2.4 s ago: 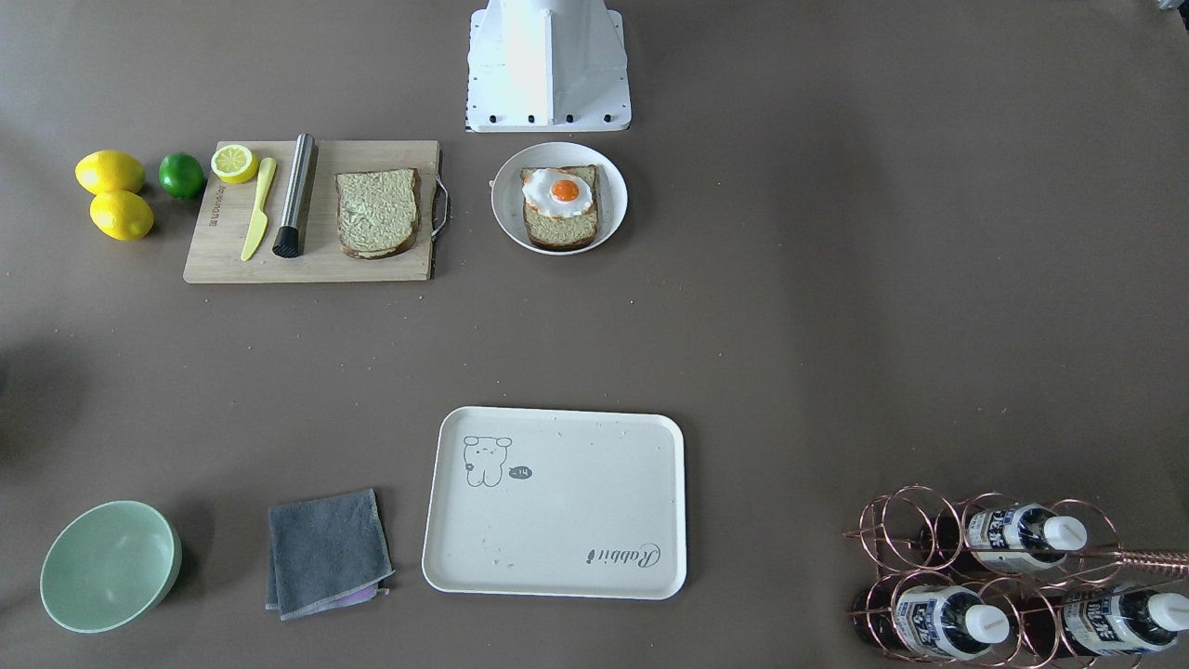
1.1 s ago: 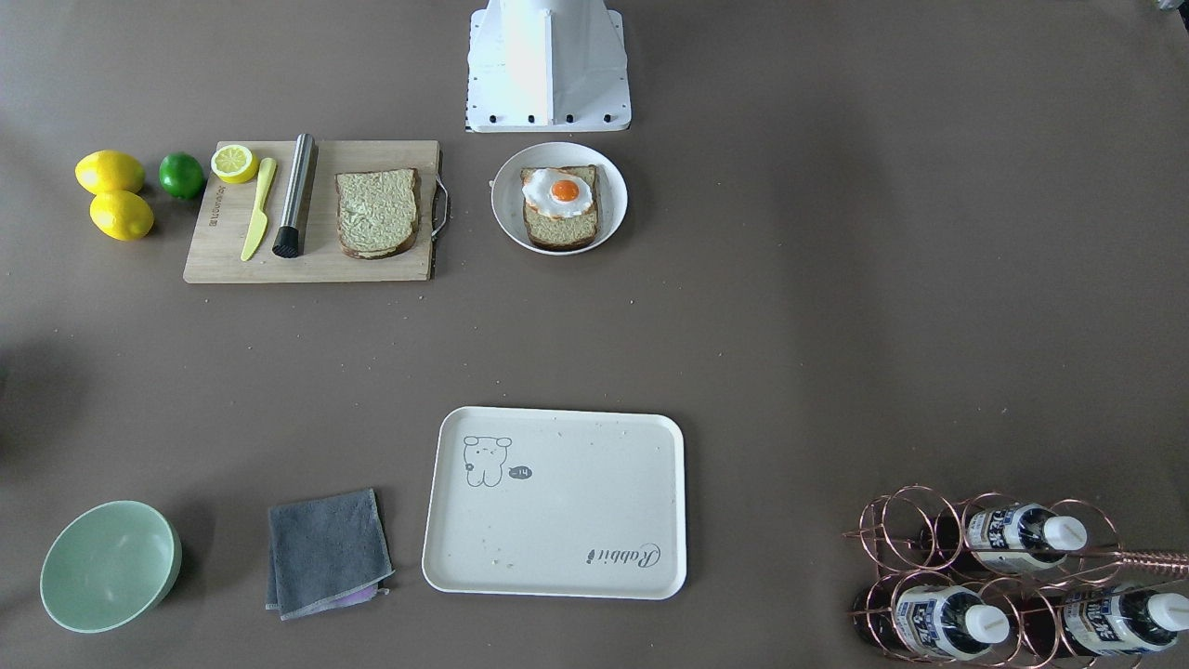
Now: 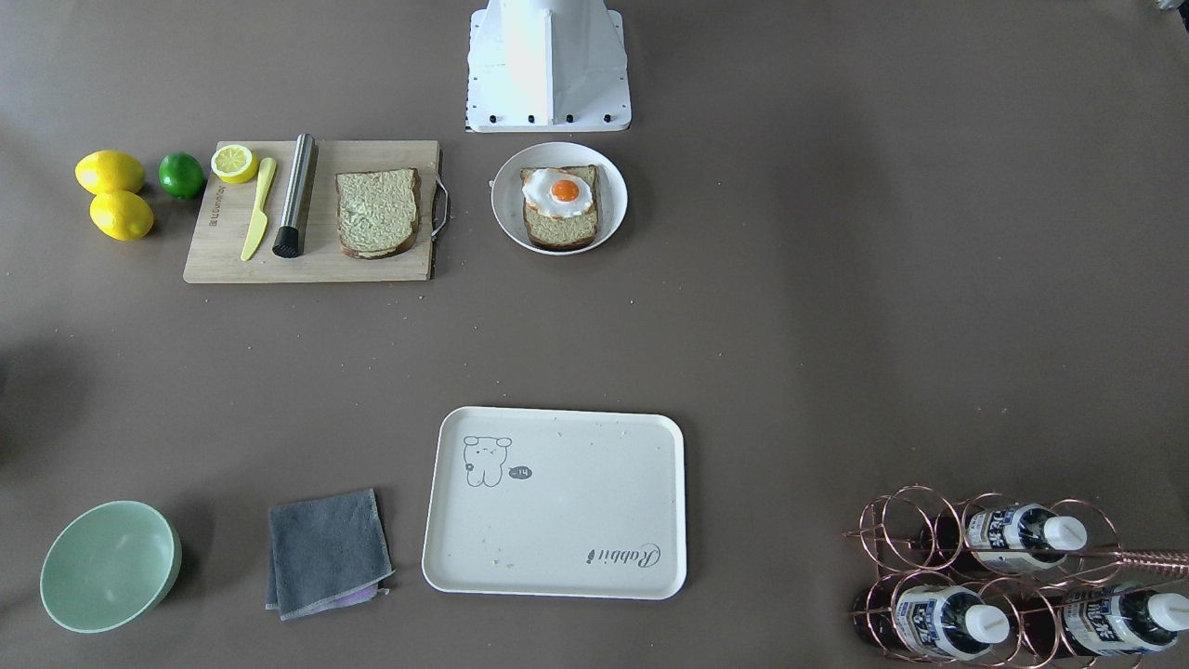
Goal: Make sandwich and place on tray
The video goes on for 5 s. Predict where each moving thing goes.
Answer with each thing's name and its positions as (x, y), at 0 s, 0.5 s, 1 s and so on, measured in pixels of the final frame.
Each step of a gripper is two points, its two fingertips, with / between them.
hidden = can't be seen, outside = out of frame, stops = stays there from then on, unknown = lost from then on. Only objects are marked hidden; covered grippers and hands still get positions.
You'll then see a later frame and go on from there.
robot's left gripper: outside outside outside outside outside outside outside outside outside (1129, 279)/(1065, 277) (1003, 262)/(944, 259)
robot's right gripper: outside outside outside outside outside outside outside outside outside (107, 331)/(32, 345) (228, 278)/(163, 291)

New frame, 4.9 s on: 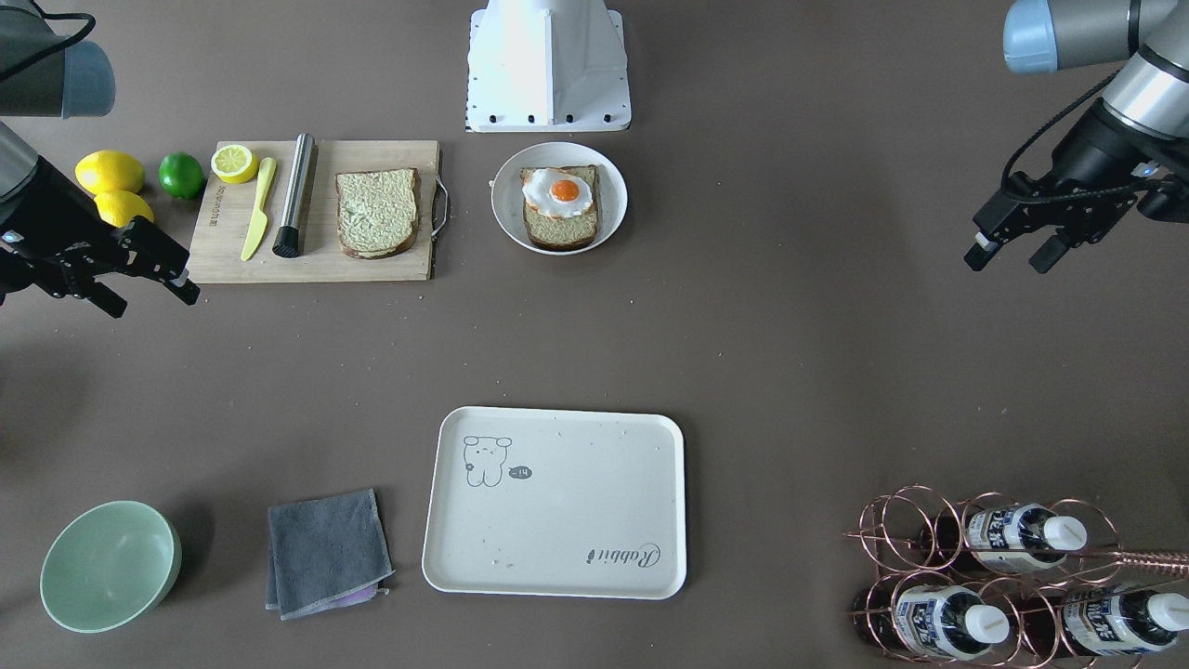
plain bread slice: (377, 212) (377, 212) (377, 212) (377, 212) (377, 212) (380, 214) (383, 216) (387, 217) (417, 212) (451, 207) (501, 199)
robot's left gripper: (1030, 268)/(970, 266) (949, 259)/(890, 257) (888, 248)/(829, 246) stops
robot's right gripper: (197, 298)/(129, 310) (293, 236)/(230, 252) (333, 196)/(273, 216) (362, 187)/(304, 206) (376, 194)/(325, 209) (372, 204)/(328, 217) (358, 213)/(346, 216) (354, 213)/(350, 214) (352, 208)/(350, 209) (427, 202)/(425, 204) (507, 175)/(505, 176)

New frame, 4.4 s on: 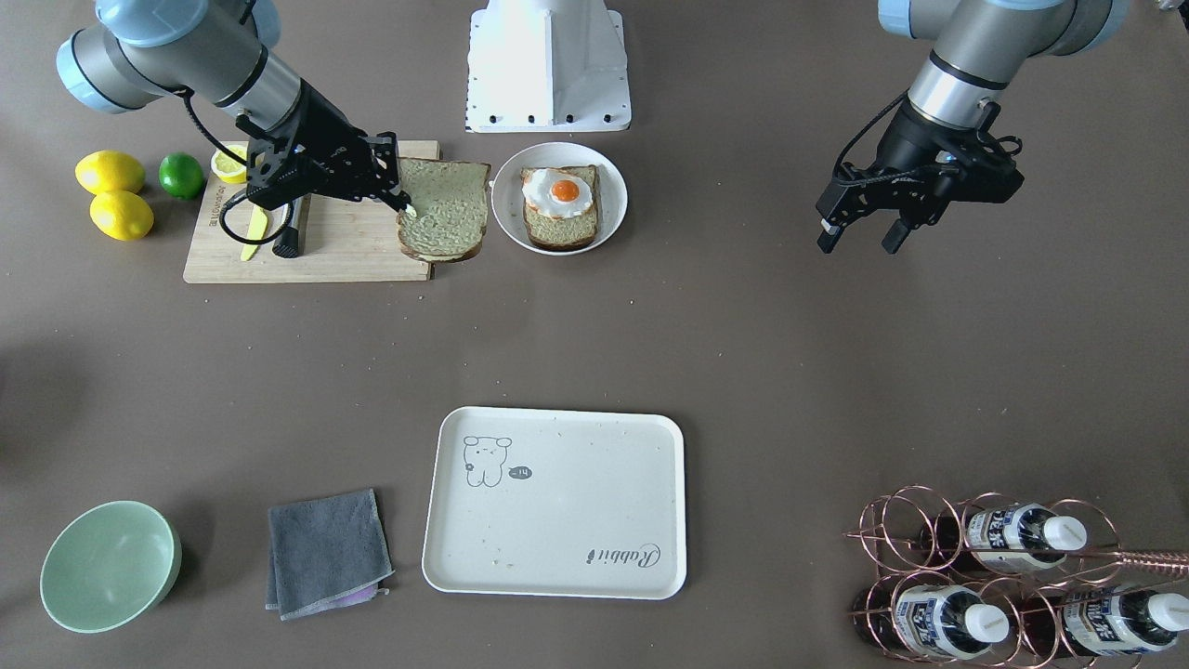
plain bread slice: (442, 208) (492, 200) (541, 193) (564, 194) (565, 201) (565, 201) (565, 201) (565, 201) (565, 201) (560, 201) (551, 202)
robot's left gripper: (884, 250)/(825, 249) (886, 252)/(827, 252) (886, 254)/(828, 254) (888, 256)/(829, 257) (888, 259)/(829, 260) (837, 253)/(780, 253) (725, 223)/(673, 220) (655, 192)/(615, 187) (638, 202)/(614, 201) (627, 204)/(610, 203) (612, 205)/(610, 205)
robot's right gripper: (409, 205)/(406, 206) (496, 179)/(494, 181) (528, 180)/(526, 181) (535, 196)/(533, 197) (547, 191)/(518, 204) (526, 197)/(473, 220) (455, 235)/(401, 254) (415, 256)/(360, 272) (411, 262)/(355, 277) stops

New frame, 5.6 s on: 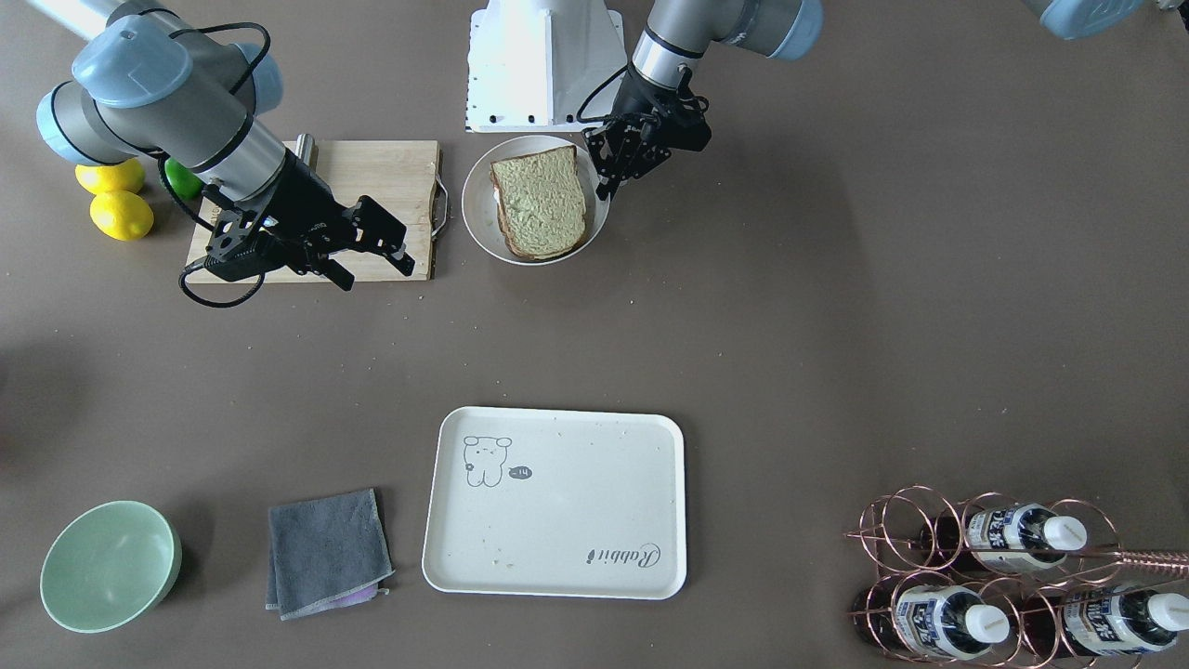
plain bread slice: (539, 203) (553, 310) (566, 418) (570, 480) (566, 506) stops
round white plate: (535, 199) (546, 307) (558, 416) (561, 478) (558, 504) stops
bread slice with fried egg: (535, 206) (548, 313) (561, 420) (564, 481) (560, 508) stops
robot's left gripper: (604, 197)/(602, 197) (619, 259)/(617, 259) (633, 378)/(631, 378) (626, 454)/(624, 455) (624, 465)/(622, 466) (647, 449)/(610, 472) (718, 398)/(676, 423) (842, 313)/(786, 325) (1048, 300)/(974, 302) outside/(1161, 258) outside
robot's right gripper: (409, 271)/(354, 285) (385, 239)/(332, 255) (358, 220)/(305, 237) (354, 226)/(301, 242) (348, 237)/(295, 253) (346, 237)/(292, 254) (337, 240)/(283, 256) (254, 275)/(192, 290) (63, 303)/outside outside outside

